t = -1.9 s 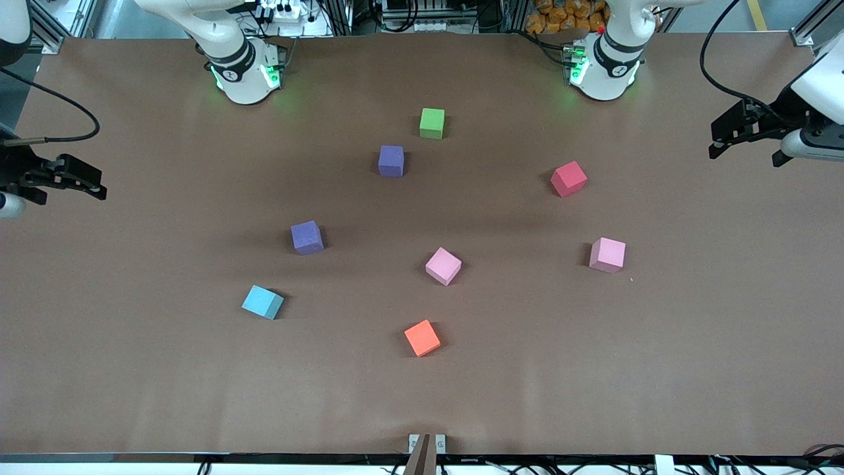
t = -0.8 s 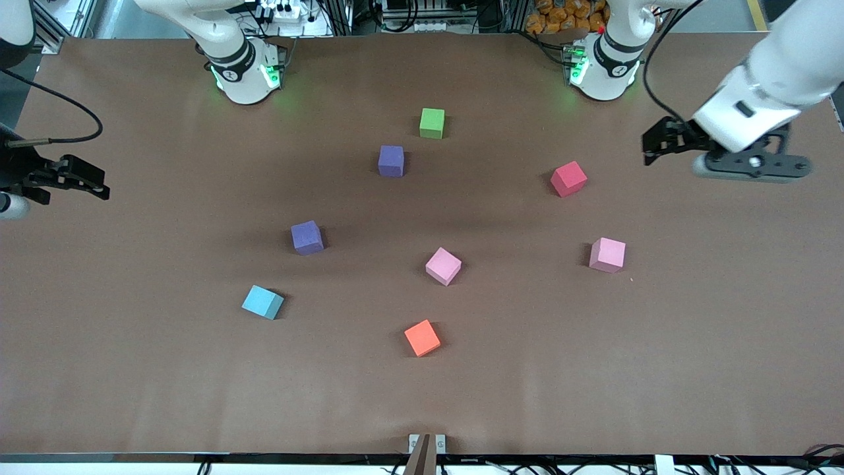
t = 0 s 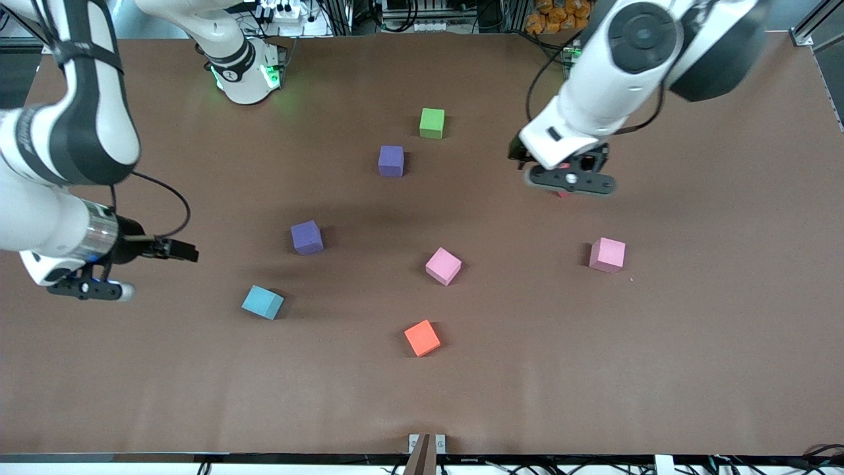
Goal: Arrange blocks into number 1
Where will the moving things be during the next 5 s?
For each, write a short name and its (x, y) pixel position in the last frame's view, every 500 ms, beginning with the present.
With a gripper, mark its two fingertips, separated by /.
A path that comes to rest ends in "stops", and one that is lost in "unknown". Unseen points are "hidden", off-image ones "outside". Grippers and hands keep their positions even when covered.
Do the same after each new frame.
light blue cube: (262, 302) (262, 302) (262, 302) (262, 302) (264, 302) (265, 303) (280, 305) hidden hidden (436, 157) (436, 148)
red cube: (568, 178) (568, 178) (568, 178) (568, 178) (568, 178) (568, 179) (567, 181) (566, 191) (564, 203) (566, 213) (563, 215)
robot's left gripper: (520, 167)/(568, 173) (496, 174)/(537, 181) (554, 188)/(592, 187) (582, 185)/(617, 177) (565, 183)/(596, 171) (564, 184)/(594, 172) (556, 185)/(585, 173) (559, 185)/(577, 178) (557, 202)/(575, 196) (557, 210)/(576, 206) (555, 213)/(576, 211)
robot's right gripper: (155, 254)/(195, 258) (209, 290)/(243, 304) (225, 293)/(256, 308) (236, 292)/(267, 307) (241, 294)/(272, 308) (253, 296)/(274, 306) (270, 298)/(292, 305) (329, 273)/(354, 273) (386, 214)/(410, 211) (426, 150)/(448, 149) (421, 137)/(441, 137)

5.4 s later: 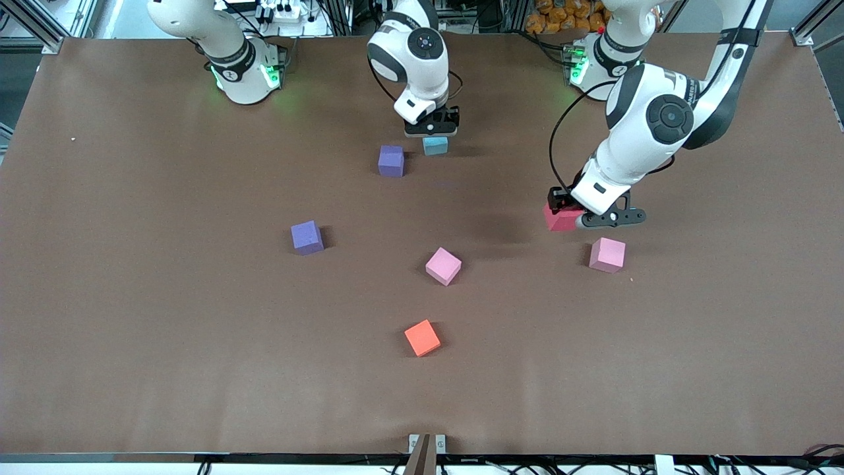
red cube: (562, 216) (558, 215) (523, 201) (499, 196) (489, 202) (471, 199) (454, 189) (447, 179) (441, 171) (435, 163) (432, 158)
robot's left gripper: (554, 212)/(576, 210) (551, 210)/(572, 209) (507, 191)/(529, 194) (488, 183)/(510, 187) (480, 197)/(503, 201) (454, 192)/(475, 197) (441, 184)/(460, 185) (433, 174)/(452, 173) (429, 168)/(448, 167) (425, 163)/(443, 162) (422, 159)/(441, 158)
robot's right gripper: (420, 132)/(446, 131) (406, 147)/(439, 148) (368, 175)/(402, 177) (351, 183)/(384, 189) (317, 189)/(349, 198) (315, 188)/(347, 197) (316, 187)/(348, 196) (319, 186)/(351, 193) (320, 185)/(352, 193) stops

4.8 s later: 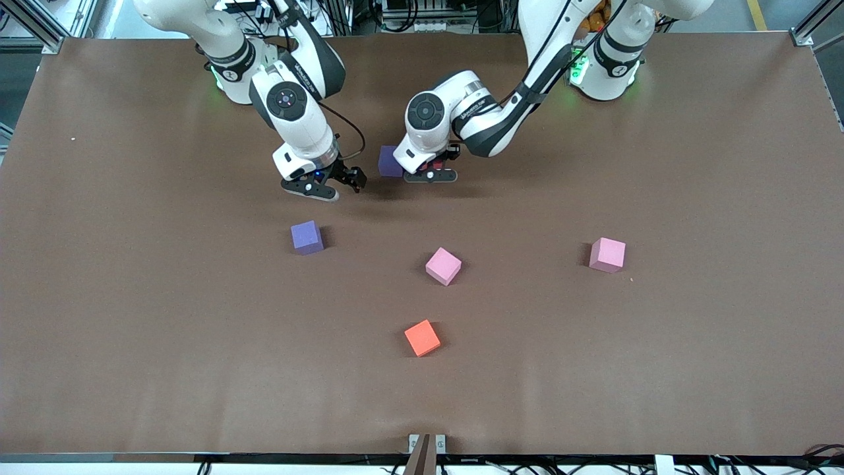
purple cube: (390, 161) (390, 161) (390, 161) (390, 161) (390, 161) (390, 161) (390, 161) (390, 161) (393, 164) (403, 178) (415, 177)
robot's left gripper: (423, 160)/(441, 159) (421, 157)/(439, 156) (418, 155)/(441, 154) (418, 180)/(452, 177) (470, 225)/(507, 218) (523, 249)/(560, 241) (561, 259)/(599, 258) (591, 264)/(630, 268) (559, 270)/(598, 269) (488, 262)/(523, 246) (459, 272)/(487, 249)
robot's right gripper: (324, 182)/(356, 189) (325, 182)/(357, 188) (326, 181)/(358, 188) (329, 181)/(362, 186) (355, 174)/(388, 175) (366, 172)/(399, 172) (370, 167)/(403, 166) (374, 165)/(401, 164) (380, 165)/(398, 165) (391, 181)/(410, 180) (409, 183)/(428, 182)

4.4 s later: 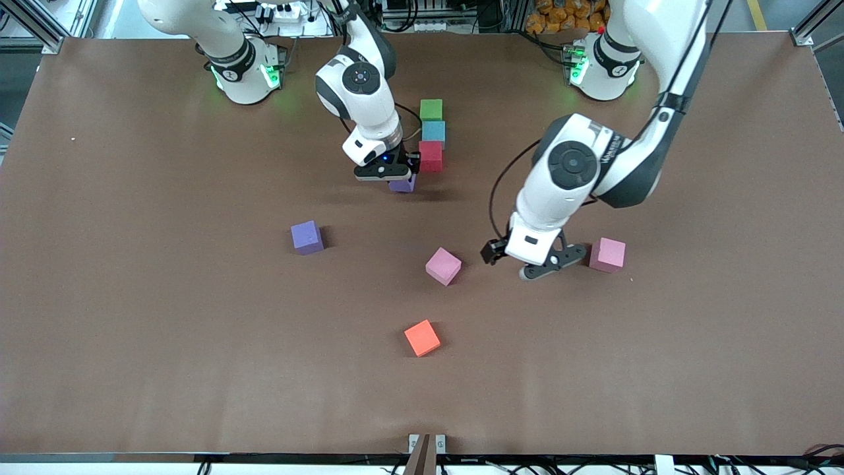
purple cube: (402, 178) (413, 177) (425, 176) stops
robot's left gripper: (494, 262)/(530, 247) (460, 270)/(488, 247) (451, 278)/(479, 255) (447, 278)/(474, 255) (448, 280)/(474, 257) (441, 277)/(466, 252) (435, 273)/(459, 249) (434, 278)/(457, 253) (430, 277)/(454, 252) (430, 279)/(453, 254) (432, 274)/(447, 259)
robot's right gripper: (389, 179)/(408, 179) (408, 184)/(427, 182) (415, 181)/(436, 178) (416, 176)/(440, 173) (414, 177)/(447, 173) (385, 187)/(420, 185) (322, 206)/(361, 202) (249, 213)/(295, 210) (190, 219)/(239, 219) (155, 217)/(206, 216) (151, 218)/(202, 216)

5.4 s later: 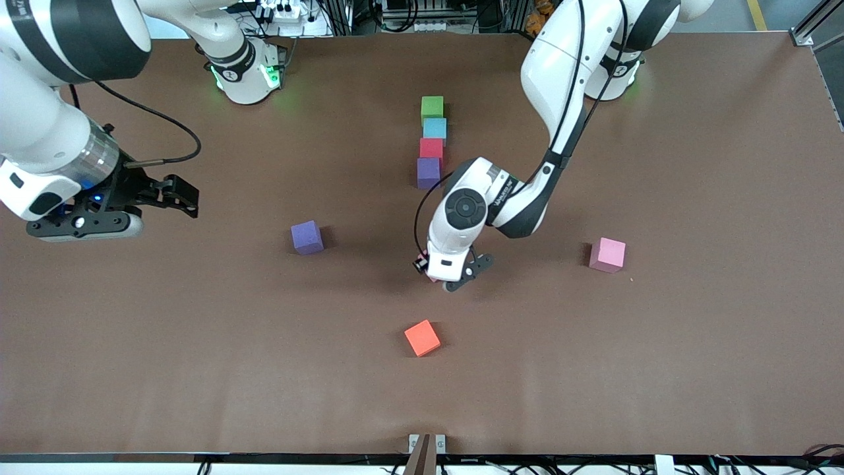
pink cube: (434, 263) (422, 248) hidden (435, 200) (432, 198) (430, 195) stops
robot's left gripper: (425, 267)/(442, 256) (408, 245)/(426, 237) (406, 219)/(425, 215) (426, 196)/(446, 196) (425, 190)/(444, 192) (420, 194)/(440, 195) (417, 190)/(437, 191) (416, 188)/(437, 190) (406, 196)/(441, 199) (452, 200)/(495, 197) (567, 209)/(617, 201)
robot's right gripper: (141, 216)/(193, 212) (119, 212)/(171, 208) (102, 208)/(150, 203) (79, 210)/(132, 205) (76, 211)/(129, 206) (77, 211)/(131, 206) (79, 211)/(132, 206) (79, 211)/(133, 206) stops

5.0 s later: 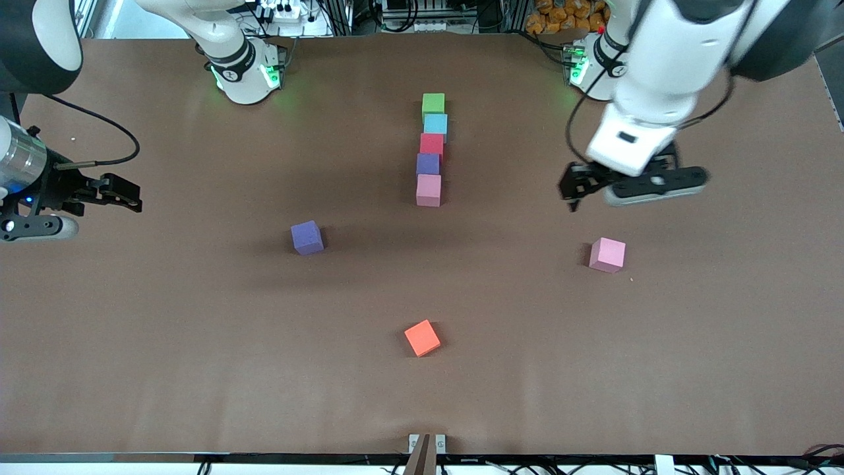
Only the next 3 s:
robot's left gripper: (568, 209)/(618, 201) (675, 198)/(729, 191) (750, 182)/(805, 176) (741, 177)/(797, 174) (706, 171)/(764, 172) stops

